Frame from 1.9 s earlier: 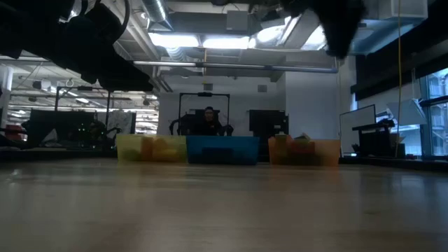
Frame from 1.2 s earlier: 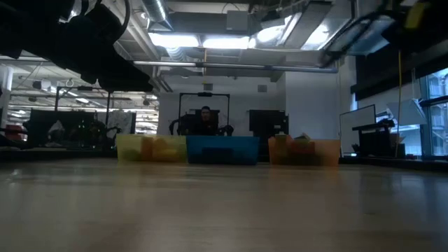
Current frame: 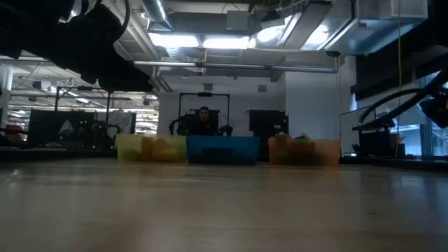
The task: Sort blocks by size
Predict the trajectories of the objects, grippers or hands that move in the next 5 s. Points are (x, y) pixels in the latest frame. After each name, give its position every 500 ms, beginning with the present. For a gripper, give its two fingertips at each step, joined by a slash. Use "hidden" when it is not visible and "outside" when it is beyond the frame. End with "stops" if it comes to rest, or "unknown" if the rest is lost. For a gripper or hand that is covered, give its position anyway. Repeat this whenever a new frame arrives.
light wooden block: hidden (413, 154) (308, 122) (237, 114) hidden hidden hidden hidden hidden hidden hidden
robot's left gripper: (152, 88)/(149, 82) (152, 88)/(149, 81) (152, 88)/(149, 81) (152, 87)/(149, 80) (149, 93)/(147, 86) (141, 79)/(138, 73) (130, 66)/(126, 57) (121, 54)/(116, 45) (117, 60)/(111, 52) stops
robot's right gripper: outside outside (267, 110)/(271, 112) (232, 113)/(236, 116) (233, 113)/(238, 116) (247, 82)/(250, 86) (309, 73)/(313, 80) (324, 56)/(328, 67) (368, 95)/(375, 103) (406, 111)/(420, 122) outside

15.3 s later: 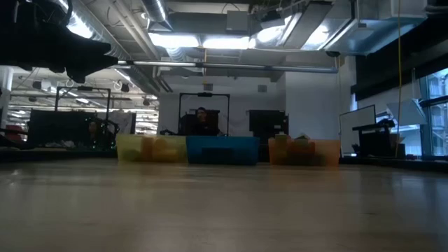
dark rectangular block: hidden hidden (241, 136) (232, 120) hidden hidden hidden hidden hidden hidden hidden
robot's right gripper: outside outside (243, 141)/(246, 142) (225, 118)/(229, 119) (227, 96)/(234, 101) (291, 32)/(293, 40) (353, 12)/(348, 26) (355, 46)/(349, 59) (345, 73)/(340, 83) (344, 73)/(340, 84) (355, 61)/(345, 74)

